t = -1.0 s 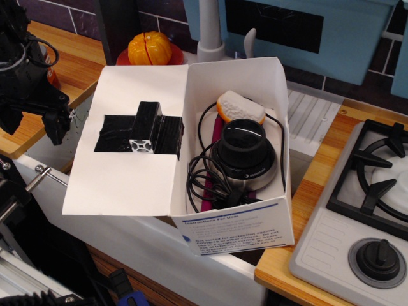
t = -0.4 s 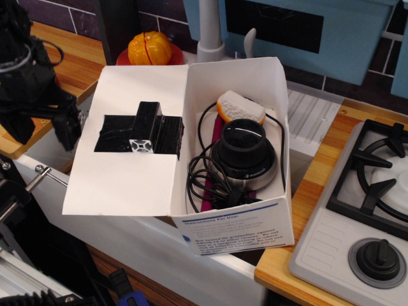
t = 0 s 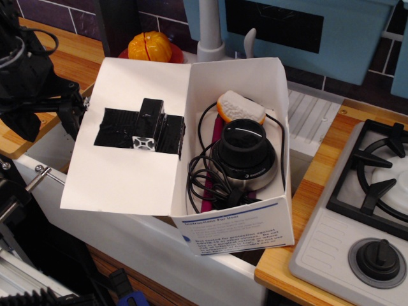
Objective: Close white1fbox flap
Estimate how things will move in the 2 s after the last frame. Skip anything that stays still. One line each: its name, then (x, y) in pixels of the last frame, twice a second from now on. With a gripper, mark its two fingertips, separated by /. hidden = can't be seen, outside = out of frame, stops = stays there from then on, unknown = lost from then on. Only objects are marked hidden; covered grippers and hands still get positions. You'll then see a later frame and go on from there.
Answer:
white box flap: (133, 134) (138, 119) (147, 106) (180, 104) (209, 110)
black robot gripper: (31, 142)/(76, 142) (36, 102)/(86, 109) (49, 66)/(106, 80) (106, 59)/(168, 72) (162, 70)/(225, 80)

